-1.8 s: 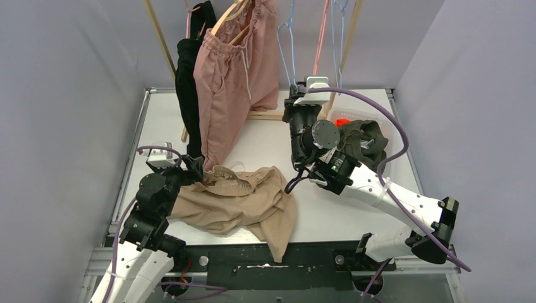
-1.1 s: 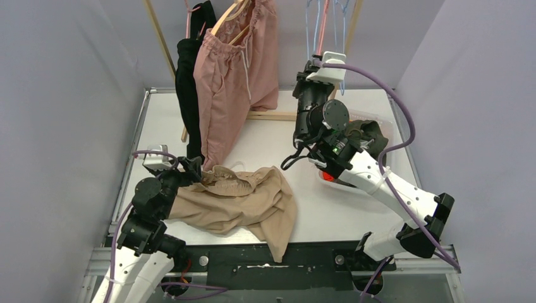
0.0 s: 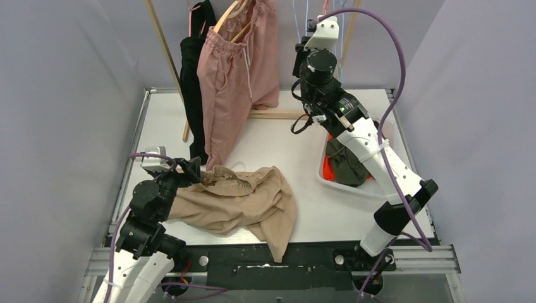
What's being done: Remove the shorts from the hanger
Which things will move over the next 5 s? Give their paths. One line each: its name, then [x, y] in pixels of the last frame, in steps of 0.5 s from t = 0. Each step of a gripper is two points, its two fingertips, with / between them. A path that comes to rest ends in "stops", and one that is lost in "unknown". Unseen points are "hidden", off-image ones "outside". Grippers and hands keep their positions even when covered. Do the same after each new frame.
blue wire hanger: [301, 21] [300, 33] [299, 37] stops
robot's left gripper: [177, 158]/[198, 157] [178, 158]/[199, 157] [178, 158]/[199, 157] [164, 163]/[186, 156] [154, 163]/[175, 155] stops
robot's right gripper: [303, 49]/[305, 50] [288, 72]/[304, 72] [257, 124]/[280, 110] [237, 176]/[256, 158] [215, 185]/[231, 166] [213, 193]/[228, 173] [216, 201]/[226, 184] [207, 197]/[221, 174] [214, 198]/[228, 176] [204, 197]/[218, 174] [214, 191]/[230, 171]

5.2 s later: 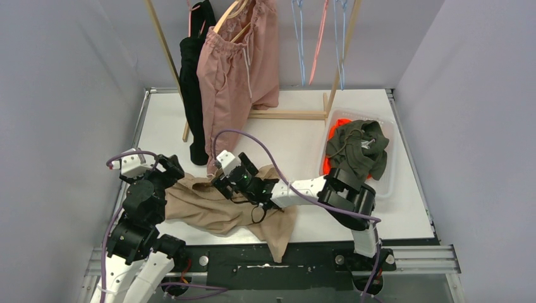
tan shorts: [238, 206] [235, 212] [231, 222] [227, 232] [234, 219] [248, 197] [276, 176] [269, 209] [268, 208] [284, 196] [314, 174]
robot's right gripper: [222, 184]/[241, 166] [223, 181]/[242, 167] [219, 207]/[232, 190] [222, 230]/[228, 208] [227, 210]/[231, 199] [254, 171]/[257, 169] [278, 152]/[282, 150] [264, 215]/[275, 207] [252, 214]/[272, 202] [268, 201]/[271, 200] [306, 157]/[310, 157]

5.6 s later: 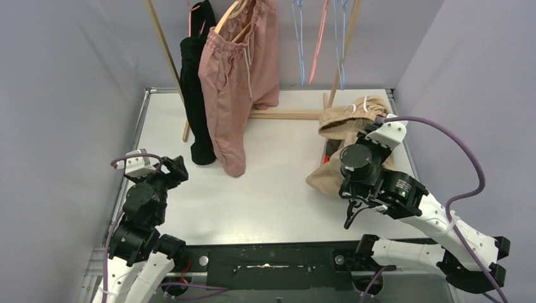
tan shorts: [352, 147] [366, 143] [364, 149] [360, 155] [358, 154] [357, 155] [350, 160] [348, 166] [346, 172] stops
clear plastic basket: [357, 153] [357, 153] [357, 153] [357, 153] [356, 153] [357, 153] [353, 155] [350, 160] [348, 165] stops
robot's left gripper: [159, 163]/[180, 156] [159, 163]/[181, 156] [160, 163]/[181, 156] [159, 163]/[181, 156] [160, 163]/[181, 157] [160, 163]/[182, 157] [160, 163]/[182, 157] [160, 163]/[182, 157] [162, 163]/[184, 157] [181, 154]/[203, 153] [187, 103]/[211, 103]
robot's right gripper: [372, 130]/[377, 132] [394, 119]/[398, 121] [389, 117]/[393, 119] [362, 151]/[365, 153] [352, 155]/[361, 160] [367, 126]/[382, 134] [341, 158]/[350, 164] [338, 165]/[349, 171] [335, 140]/[351, 147] [276, 172]/[294, 168] [289, 160]/[312, 160]

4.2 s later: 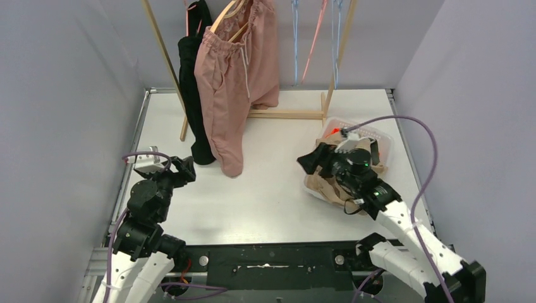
pink shorts: [235, 80] [235, 80] [235, 80] [240, 78] [244, 77] [241, 78] [237, 79] [243, 78] [248, 77] [240, 88] [234, 92]
wooden hanger: [234, 16] [234, 16] [234, 16] [237, 16] [239, 16] [237, 16] [235, 16] [244, 16] [253, 17] [243, 17] [241, 17]
robot's left gripper: [169, 160]/[191, 156] [184, 128]/[207, 127] [185, 82]/[210, 83] [198, 61]/[212, 62] [201, 62]/[215, 64] [191, 54]/[204, 56] [201, 50]/[213, 53] [213, 55]/[218, 57] [230, 54]/[236, 56] [220, 44]/[227, 46] [218, 44]/[225, 46]
robot's right gripper: [299, 159]/[315, 159] [277, 168]/[298, 164] [301, 156]/[323, 158] [299, 160]/[321, 163] [297, 161]/[319, 164] [296, 164]/[318, 166] stops

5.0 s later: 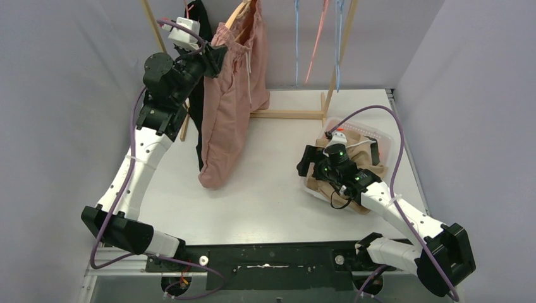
pink shorts: [234, 92] [239, 89] [239, 86] [239, 84] [242, 83] [242, 99] [246, 128] [251, 154] [254, 166] [247, 174] [245, 178]
wooden hanger: [241, 17] [240, 17] [238, 17] [237, 18] [238, 19] [236, 46] [245, 99] [255, 145] [265, 165] [256, 169] [253, 169]
robot's left gripper: [219, 43]/[225, 45] [212, 49]/[228, 54] [220, 45]/[235, 50] [226, 50]/[231, 51] [231, 43]/[236, 45] [217, 75]/[222, 77] [223, 138]/[227, 139] [237, 180]/[240, 183] [242, 195]/[244, 197] [232, 200]/[234, 203] [229, 205]/[232, 208]
robot's right gripper: [298, 166]/[321, 169] [299, 167]/[322, 170] [302, 167]/[325, 170] [303, 168]/[327, 171] [305, 168]/[329, 171] [305, 168]/[329, 171] [307, 160]/[329, 163] [303, 158]/[322, 159] [283, 159]/[309, 160] [288, 160]/[304, 161] [277, 160]/[291, 159]

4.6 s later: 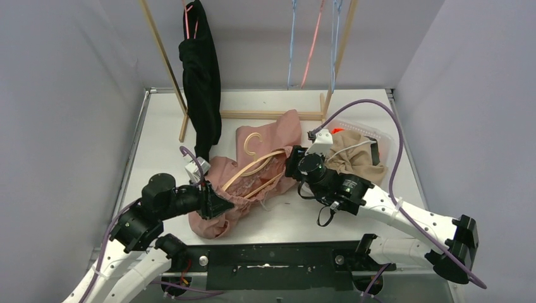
pink shorts: [246, 176] [245, 179] [243, 181] [242, 183] [241, 183] [239, 183] [238, 184] stops
wooden hanger: [255, 170] [253, 169] [250, 169] [248, 169] [241, 169] [236, 160] [240, 158] [247, 158] [248, 151] [250, 152] [254, 153]
robot's left gripper: [231, 201]/[234, 204] [229, 206]/[232, 208] [223, 206]/[226, 209] [218, 205]/[222, 208] [209, 205]/[212, 207] [202, 200]/[206, 203] [213, 192]/[217, 194] [224, 192]/[228, 194] [227, 187]/[231, 189] stops
robot's right gripper: [287, 161]/[301, 161] [275, 160]/[289, 160] [285, 157]/[288, 157] [291, 150]/[293, 150] [294, 152]/[296, 152] [289, 155]/[291, 156] [280, 158]/[290, 159] [258, 159]/[273, 157] [236, 155]/[249, 152] [230, 150]/[238, 151] [237, 151]/[239, 152]

